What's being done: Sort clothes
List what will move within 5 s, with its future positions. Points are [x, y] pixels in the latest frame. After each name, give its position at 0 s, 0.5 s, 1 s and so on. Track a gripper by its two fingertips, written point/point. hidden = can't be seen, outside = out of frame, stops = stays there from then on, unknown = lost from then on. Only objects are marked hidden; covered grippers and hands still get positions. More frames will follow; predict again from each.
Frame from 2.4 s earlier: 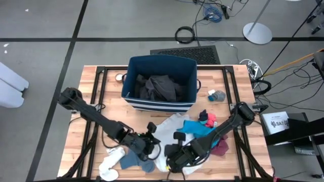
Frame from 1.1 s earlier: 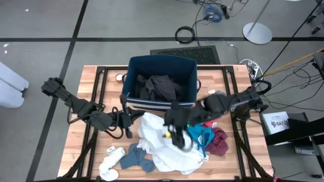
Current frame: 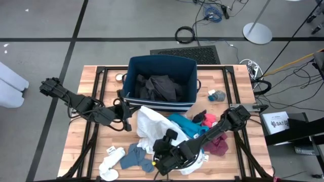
white shirt: [168, 141] [168, 142] [165, 145] [158, 129] [159, 125] [161, 136] [164, 149] [167, 152] stops
turquoise garment: [191, 130] [191, 130] [189, 126] [185, 114] [180, 123] stops
robot's left gripper: [142, 105]/[142, 105] [143, 107]/[143, 107] [146, 115]/[146, 115] [128, 94]/[128, 94] [115, 93]/[115, 93] [137, 123]/[137, 123] [149, 145]/[149, 145] [151, 146]/[151, 146] [154, 137]/[154, 144] [155, 135]/[154, 142] [149, 119]/[150, 127]
robot's right gripper: [154, 147]/[158, 140] [162, 136]/[166, 131] [169, 135]/[169, 135] [179, 118]/[179, 118] [192, 112]/[192, 112] [188, 136]/[188, 136] [180, 158]/[180, 158] [161, 148]/[161, 148] [157, 148]/[157, 142] [152, 149]/[153, 139] [156, 151]/[157, 142]

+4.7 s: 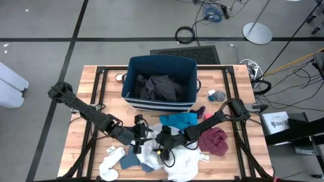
white shirt: [169, 152] [167, 152] [166, 149] [165, 146] [171, 132] [186, 103] [181, 65] [160, 52] [150, 63] [157, 77] [159, 81]
robot's left gripper: [153, 131]/[153, 138] [145, 111]/[147, 119] [140, 110]/[141, 118] [132, 105]/[134, 112] stops
robot's right gripper: [153, 150]/[155, 140] [158, 150]/[159, 143] [156, 148]/[156, 147] [155, 142]/[155, 140] [165, 134]/[164, 132] [208, 91]/[208, 89] [215, 39]/[215, 37] [166, 4]/[166, 2] [147, 21]/[148, 20] [159, 70]/[160, 69] [163, 88]/[163, 87]

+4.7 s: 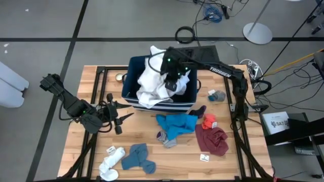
turquoise garment: [176, 124] [176, 124] [176, 124] [176, 124] [176, 124] [176, 124] [176, 124] [176, 124] [174, 125] [173, 125] [170, 130]
gray and purple socks: [167, 139] [167, 139] [167, 139] [167, 139] [167, 139] [167, 139] [167, 139] [167, 139] [166, 139] [166, 140] [161, 144]
robot's left gripper: [132, 106]/[134, 113] [132, 106]/[134, 113] [132, 106]/[134, 113] [132, 106]/[134, 113] [132, 107]/[134, 115] [135, 113]/[136, 121] [138, 119]/[139, 126] [141, 121]/[142, 128] stops
robot's right gripper: [165, 80]/[166, 79] [159, 94]/[160, 93] [165, 101]/[165, 100] [157, 92]/[160, 87] [162, 85]/[165, 80] [177, 130]/[179, 120] [181, 156]/[186, 146] [192, 135]/[198, 128] [192, 124]/[198, 118] [188, 125]/[191, 121] [178, 131]/[178, 131]

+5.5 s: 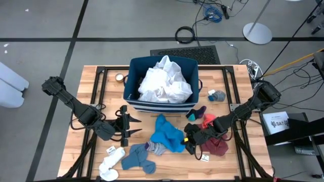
turquoise garment: [168, 135] [168, 135] [168, 135] [169, 134] [169, 134] [169, 134] [168, 135] [167, 135] [165, 135] [162, 134] [157, 132]
robot's left gripper: [142, 122]/[142, 129] [142, 122]/[142, 129] [142, 122]/[142, 129] [145, 120]/[146, 127] [145, 112]/[147, 119] [145, 115]/[147, 122] [146, 116]/[147, 123] [146, 116]/[147, 124] [146, 117]/[147, 124] [149, 125]/[149, 133] [151, 126]/[151, 134]
robot's right gripper: [180, 143]/[181, 143] [180, 141]/[181, 139] [180, 142]/[182, 138] [189, 137]/[192, 134] [193, 138]/[196, 135] [190, 137]/[193, 134] [187, 141]/[190, 138] [183, 147]/[186, 144] [181, 149]/[181, 148] [166, 143]/[166, 142] [154, 130]/[154, 130]

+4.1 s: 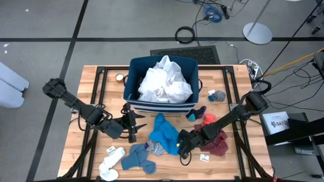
turquoise garment: [165, 135] [161, 134] [156, 132] [154, 132] [153, 133] [153, 134] [155, 135] [154, 141] [152, 147] [152, 145] [151, 141]
gray and purple socks: [155, 147] [155, 147] [155, 147] [155, 147] [155, 147] [155, 147] [155, 148] [156, 151] [156, 154] stops
robot's left gripper: [146, 117]/[147, 124] [150, 128]/[149, 137] [151, 126]/[152, 134] [152, 125]/[152, 133] [152, 126]/[152, 132] [152, 128]/[152, 129] [151, 133]/[151, 134] [149, 144]/[149, 145] [149, 142]/[149, 143] [149, 141]/[149, 142] [149, 127]/[149, 128]
robot's right gripper: [181, 149]/[181, 149] [162, 138]/[162, 138] [154, 130]/[154, 130] [154, 130]/[154, 130] [153, 130]/[153, 130] [156, 134]/[157, 130] [174, 128]/[175, 124] [169, 147]/[169, 143] [167, 148]/[167, 144] [164, 147]/[163, 143] [162, 148]/[162, 145]

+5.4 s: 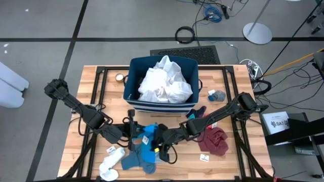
turquoise garment: [149, 141] [147, 131] [147, 129] [148, 129] [148, 133] [149, 137] [149, 138] [149, 139] [149, 140] [150, 126] [152, 112]
robot's left gripper: [149, 128]/[149, 129] [149, 129]/[149, 130] [148, 130]/[148, 131] [148, 130]/[147, 131] [147, 130]/[147, 131] [147, 133]/[147, 133] [146, 138]/[146, 139] [147, 139]/[146, 141] [145, 128]/[144, 136] stops
robot's right gripper: [150, 150]/[150, 146] [146, 135]/[148, 131] [149, 127]/[151, 124] [151, 125]/[151, 125] [155, 130]/[155, 130] [159, 135]/[160, 130] [154, 138]/[157, 126] [150, 138]/[151, 134] [156, 134]/[156, 133] [165, 130]/[165, 130] [166, 124]/[166, 124]

